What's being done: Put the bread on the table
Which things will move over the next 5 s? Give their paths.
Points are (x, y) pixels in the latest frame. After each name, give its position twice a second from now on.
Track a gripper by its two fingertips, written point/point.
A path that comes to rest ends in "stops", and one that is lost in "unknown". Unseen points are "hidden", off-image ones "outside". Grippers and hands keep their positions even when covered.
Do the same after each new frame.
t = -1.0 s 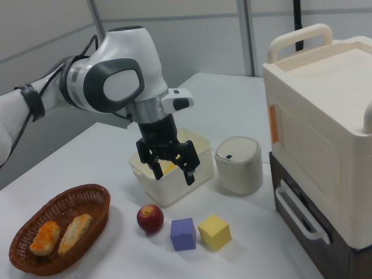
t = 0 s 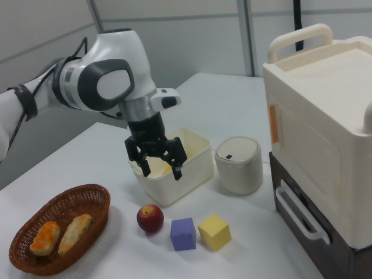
orange-topped bread roll: (45, 238) (45, 238) (45, 238) (45, 238) (45, 238) (46, 236) (49, 227) (53, 219) (71, 213) (116, 212) (150, 228)
gripper: (178, 178)/(149, 175) (144, 178)/(115, 178) (103, 190)/(72, 191) (75, 209)/(44, 212) (60, 232)/(30, 236) (59, 237)/(33, 239) (51, 241)/(40, 242) (48, 233)/(44, 233) (63, 207)/(60, 207) (114, 210)/(111, 210) (152, 219)/(143, 218)

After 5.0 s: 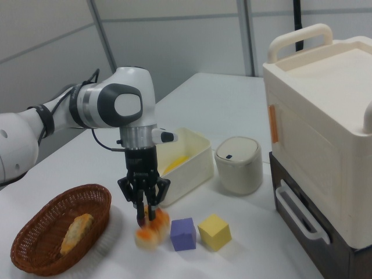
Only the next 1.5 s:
orange-topped bread roll: (152, 229) (155, 246) (158, 264) (158, 264)
gripper: (154, 220)/(143, 219) (167, 203)/(138, 202) (187, 186)/(158, 183) (192, 181)/(166, 173)

